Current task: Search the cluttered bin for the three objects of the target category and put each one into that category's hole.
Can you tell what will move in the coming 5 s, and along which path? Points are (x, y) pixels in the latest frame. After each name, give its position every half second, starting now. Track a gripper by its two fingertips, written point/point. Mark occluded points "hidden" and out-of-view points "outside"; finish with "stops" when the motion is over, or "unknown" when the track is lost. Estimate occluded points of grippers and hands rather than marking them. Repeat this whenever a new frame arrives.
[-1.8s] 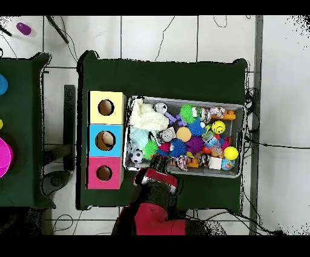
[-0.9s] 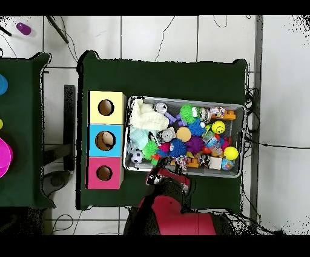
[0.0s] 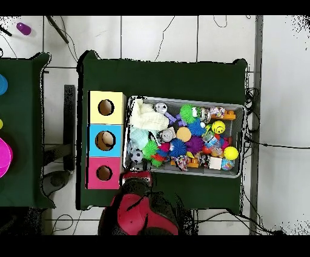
gripper: (137, 161)/(148, 160) (144, 151)/(154, 152) (161, 152)/(171, 153) (165, 145)/(175, 147) (167, 133)/(177, 135) (167, 127)/(177, 129) (165, 124)/(175, 127) (161, 121)/(170, 124) (153, 118)/(161, 122) (147, 120)/(155, 123) (146, 124)/(151, 125)

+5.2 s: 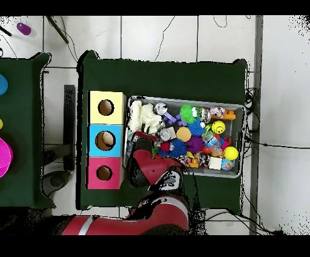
cream cloth: (144, 117) (145, 118) (150, 122) (163, 122) (167, 122) (168, 123) (178, 131) (193, 148) (189, 140) (182, 131) (173, 128)
crushed silver can: (165, 134) (166, 135) (170, 135) (186, 129) (191, 130) (191, 129) hidden (191, 129) (191, 129) hidden hidden
gripper: (148, 126)/(148, 126) (150, 126)/(150, 126) (158, 127)/(158, 127) (173, 127)/(173, 127) (176, 124)/(176, 124) (177, 124)/(177, 124) (190, 134)/(190, 134) (208, 150)/(208, 150) (207, 145)/(207, 145) (195, 131)/(195, 131) (180, 130)/(180, 130)

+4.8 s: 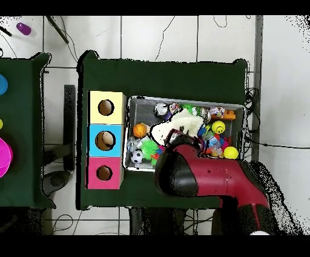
cream cloth: (176, 127) (168, 129) (165, 130) (165, 128) (168, 129) (176, 137) (184, 151) (185, 168) (185, 171) (186, 166) (193, 158)
light blue cloth: hidden hidden hidden hidden hidden hidden hidden (189, 189) (189, 193) (188, 187) (192, 178)
gripper: (187, 129)/(187, 129) (177, 132)/(177, 132) (174, 131)/(174, 131) (175, 130)/(175, 130) (176, 130)/(176, 130) (184, 134)/(184, 134) (197, 150)/(197, 150) (199, 170)/(199, 170) (200, 176)/(200, 176) (202, 169)/(202, 169) (207, 162)/(207, 162)

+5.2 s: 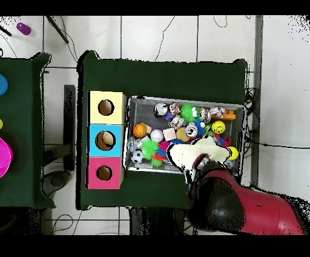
cream cloth: (198, 153) (166, 134) (150, 144) (151, 150) (158, 149) stops
light blue cloth: (195, 172) hidden hidden hidden (168, 169) stops
gripper: (211, 157)/(211, 157) (165, 137)/(165, 137) (150, 148)/(150, 148) (161, 155)/(161, 155) (163, 155)/(172, 158) (170, 156)/(180, 159) (183, 156)/(193, 159) (204, 155)/(215, 159) (204, 150)/(215, 153) (193, 143)/(204, 146) (191, 150)/(200, 153)

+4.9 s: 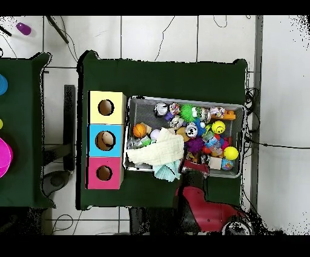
gripper: (191, 148)/(201, 150) (189, 153)/(199, 155) (188, 155)/(198, 157) (187, 157)/(196, 159) (183, 161)/(192, 163) (193, 158)/(203, 159) (203, 154)/(213, 156) (203, 151)/(213, 152) (206, 148)/(216, 149) (216, 151)/(227, 152) (225, 158)/(235, 159)

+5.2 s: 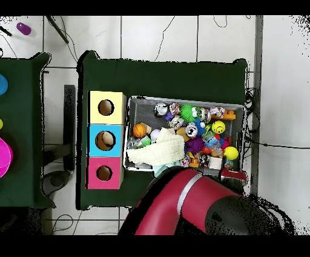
yellow ball: (231, 153) (230, 150) (230, 147) (231, 144) (231, 143) (231, 143) (231, 143) (230, 143) (230, 147) (231, 152) (231, 153)
crushed plastic bottle with blue label: (212, 141) (212, 140) (213, 139) (213, 137) (211, 135) (211, 134) (210, 133) (209, 133) (211, 135) (213, 137) (213, 137)
gripper: (229, 157)/(239, 158) (227, 151)/(237, 152) (228, 145)/(237, 146) (228, 140)/(238, 141) (230, 139)/(236, 140) (230, 139)/(236, 139) (228, 138)/(238, 139) (227, 137)/(237, 139) (227, 144)/(237, 146) (238, 156)/(248, 159) (236, 156)/(246, 159)

